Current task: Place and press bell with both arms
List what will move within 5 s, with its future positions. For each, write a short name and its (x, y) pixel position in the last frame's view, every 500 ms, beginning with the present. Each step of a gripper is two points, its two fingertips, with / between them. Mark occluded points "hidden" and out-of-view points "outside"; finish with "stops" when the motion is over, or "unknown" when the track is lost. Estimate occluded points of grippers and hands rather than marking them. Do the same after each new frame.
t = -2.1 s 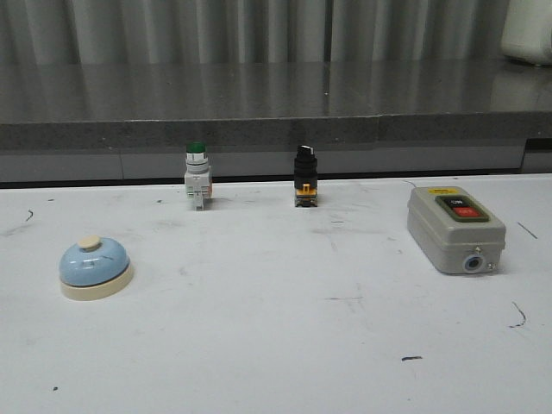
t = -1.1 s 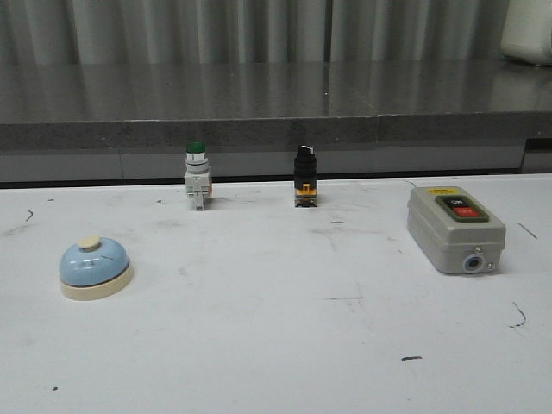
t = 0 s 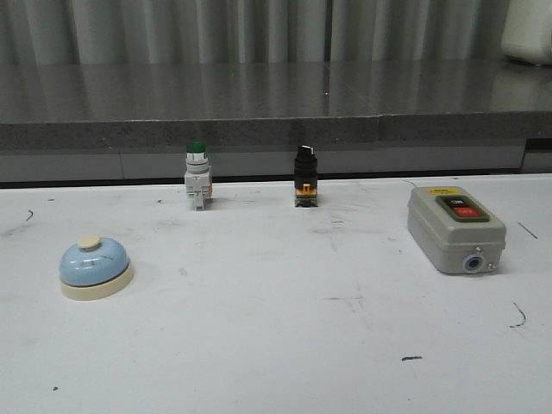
blue bell with cream base: (96, 268) (96, 268) (96, 268) (96, 268) (91, 267) (126, 247) (220, 246) (247, 248) stops
robot's left gripper: outside outside outside/(11, 116) (42, 225)/(109, 233) (63, 270)/(122, 279) (96, 252)/(136, 260) (222, 238)/(260, 250) (238, 244)/(288, 260) (204, 145)/(242, 152) outside outside

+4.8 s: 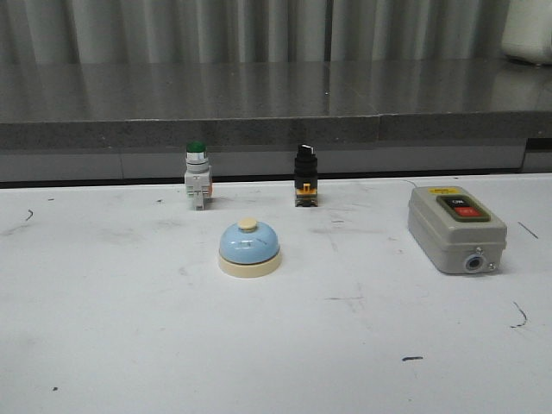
robot's right gripper: outside outside (368, 117)/(368, 117) (251, 170)/(251, 170) (239, 199)/(239, 199) (231, 174)/(231, 174) (435, 46)/(435, 46) outside outside stops

